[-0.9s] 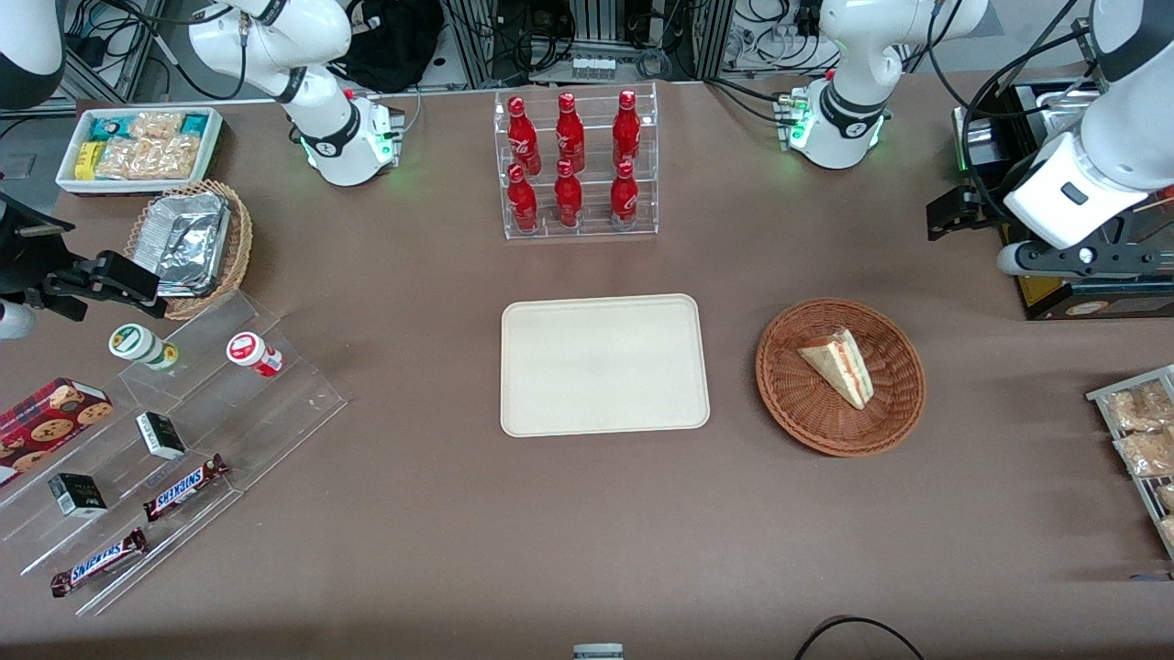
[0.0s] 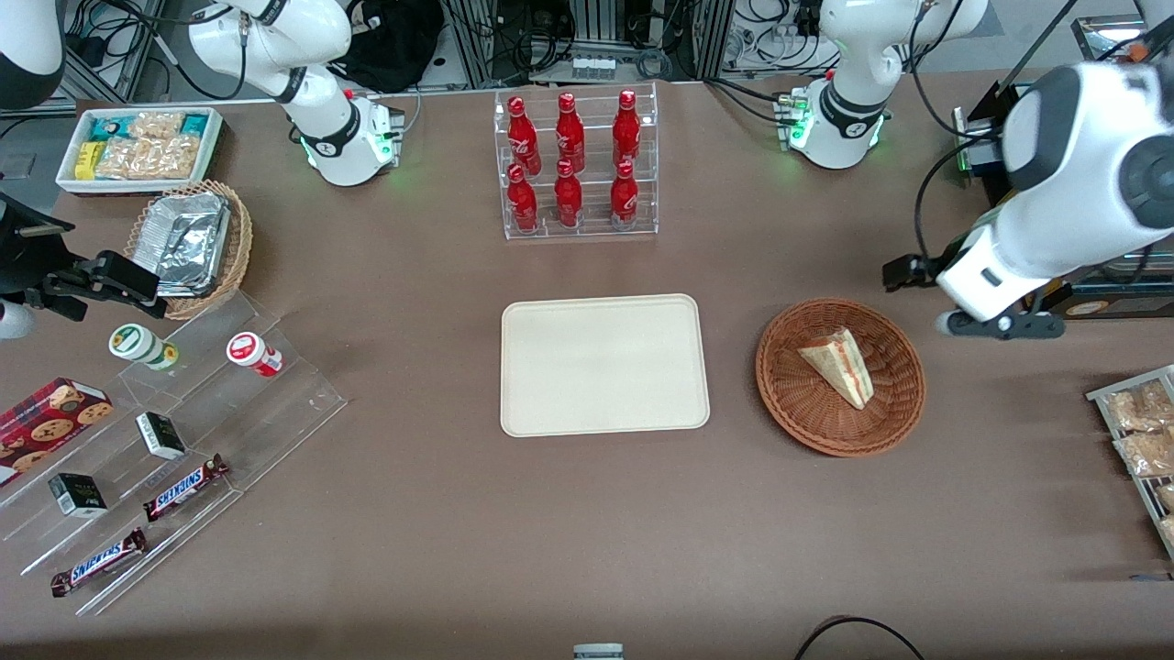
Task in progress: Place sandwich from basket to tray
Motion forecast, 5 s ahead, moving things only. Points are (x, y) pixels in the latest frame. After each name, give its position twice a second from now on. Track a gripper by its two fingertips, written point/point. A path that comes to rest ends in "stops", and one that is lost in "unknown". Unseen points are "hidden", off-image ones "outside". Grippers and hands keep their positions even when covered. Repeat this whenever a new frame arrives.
triangular sandwich: (840, 367) (840, 368) (840, 369) (840, 370) (842, 370) (841, 372) (824, 362) (756, 360) (679, 365) (631, 370) (613, 373)
gripper: (891, 286)/(954, 288) (852, 318)/(907, 317) (839, 337)/(885, 321) (827, 357)/(857, 324) (822, 364)/(850, 330) (827, 361)/(839, 345) (829, 341)/(837, 335) (753, 329)/(760, 327) (667, 329)/(675, 328) (617, 343)/(624, 342) (600, 349)/(607, 347)

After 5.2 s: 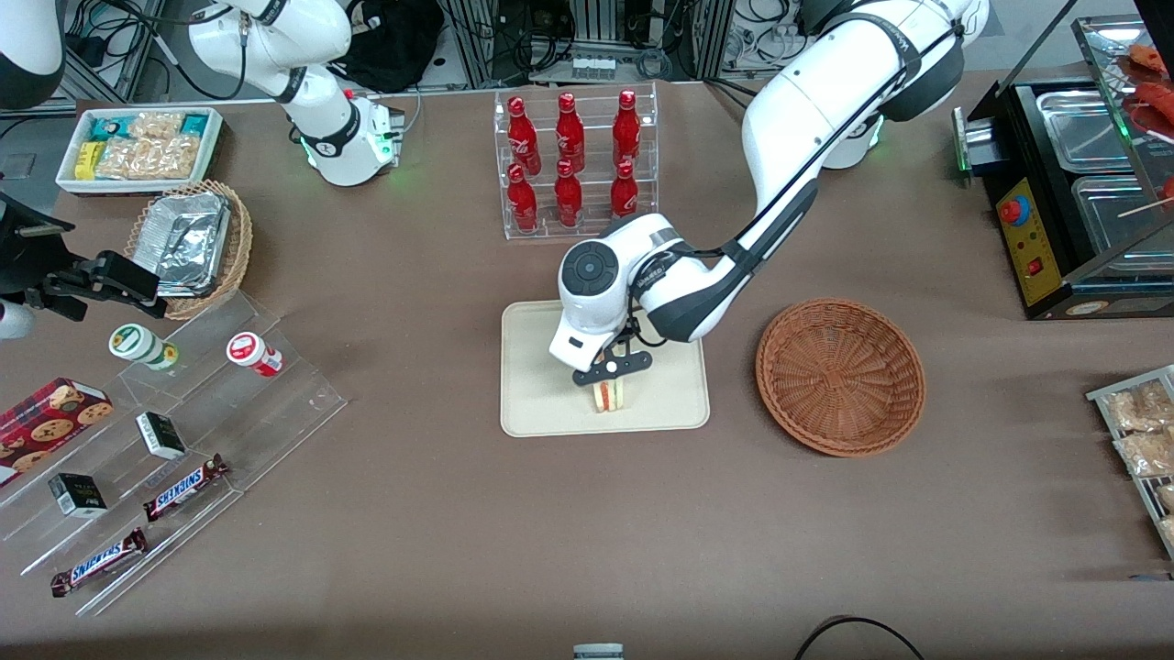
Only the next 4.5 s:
gripper: (600, 351)/(607, 349) (585, 357)/(613, 348) (586, 348)/(640, 336) (637, 354)/(692, 338) (719, 375)/(775, 354) (786, 352)/(848, 338) (836, 298)/(903, 293) (906, 256)/(977, 254) (950, 233)/(1025, 229) (977, 220)/(1052, 219)

